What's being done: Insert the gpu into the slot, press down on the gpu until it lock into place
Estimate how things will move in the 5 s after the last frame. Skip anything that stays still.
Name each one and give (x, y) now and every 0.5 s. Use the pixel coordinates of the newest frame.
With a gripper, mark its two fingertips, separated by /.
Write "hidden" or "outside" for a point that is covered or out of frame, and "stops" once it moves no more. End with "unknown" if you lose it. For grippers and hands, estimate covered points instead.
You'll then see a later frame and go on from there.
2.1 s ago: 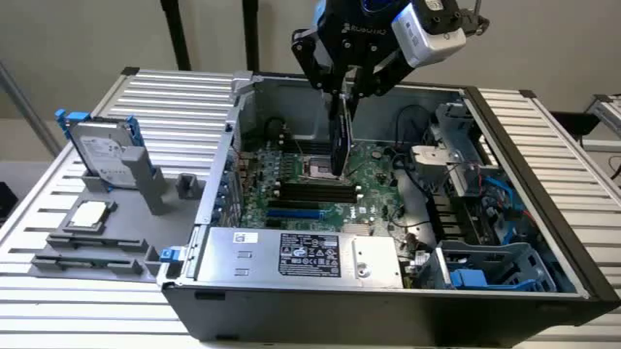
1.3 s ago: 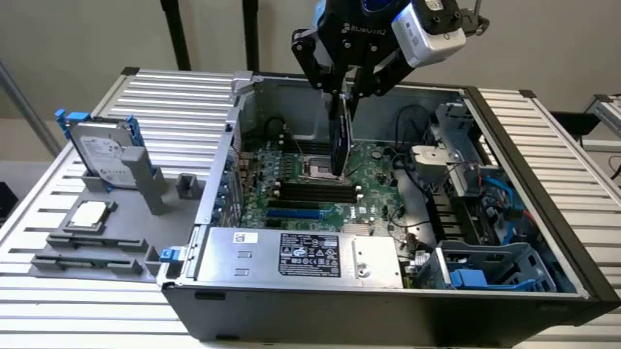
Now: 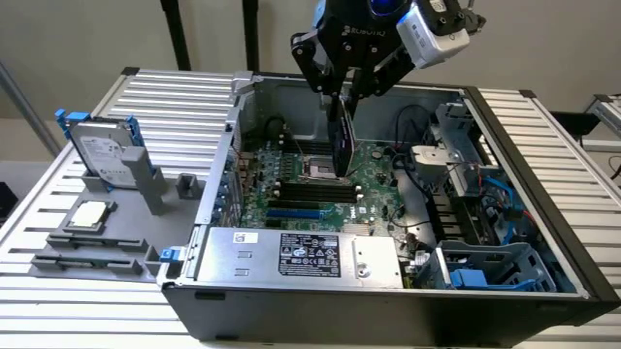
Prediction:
black graphics card: (339, 134) (337, 134) (336, 135) (335, 137) (333, 138) (332, 140) (330, 141) (329, 142) (328, 145) stops
gripper: (344, 116)/(331, 115) (343, 117)/(330, 117) (342, 119)/(330, 120) (341, 121)/(329, 123) (339, 124)/(328, 126) (338, 127)/(327, 130) (337, 130)/(327, 134) (335, 133)/(326, 138) (334, 136)/(326, 141) (333, 139)/(326, 145) (332, 142)/(326, 148)

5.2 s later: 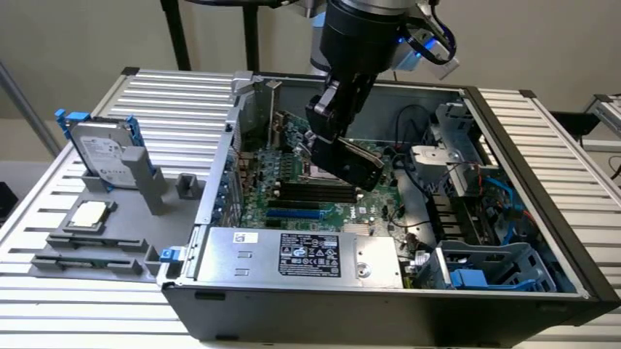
black graphics card: (326, 150) (326, 153) (325, 156) (325, 159) (324, 162) (318, 166) (313, 169) (307, 173) (303, 177) (303, 180) (301, 183)
gripper: (332, 143)/(326, 150) (331, 147)/(326, 154) (330, 151)/(327, 159) (330, 154)/(327, 162) (329, 156)/(328, 165) (327, 157)/(327, 165) (317, 160)/(317, 169) (308, 165)/(307, 173) (304, 169)/(304, 177) (304, 173)/(303, 182) (302, 177)/(302, 186)

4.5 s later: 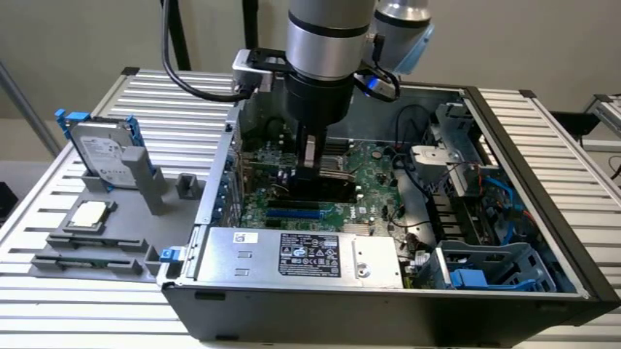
black graphics card: (303, 180) (301, 183) (299, 186) (298, 189) (297, 191) stops
gripper: (304, 173)/(303, 182) (302, 177)/(302, 186) (302, 181)/(301, 189) (301, 183)/(301, 192) (300, 186)/(300, 194) stops

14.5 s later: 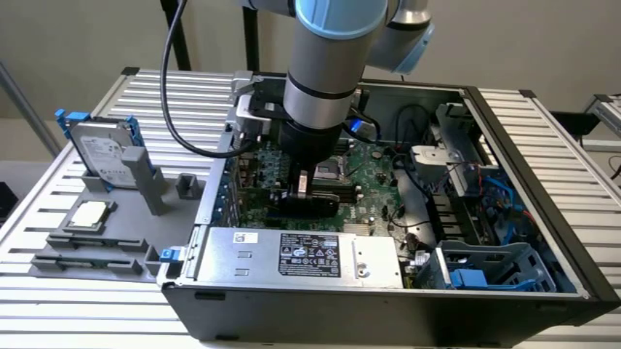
gripper: (293, 194)/(293, 203) (293, 192)/(293, 202) (293, 183)/(293, 195) (294, 176)/(293, 188) (292, 173)/(292, 186) (289, 172)/(289, 184) (284, 173)/(283, 183) (278, 175)/(278, 183) (273, 180)/(273, 180) (268, 180)/(268, 181) (261, 181)/(261, 181)

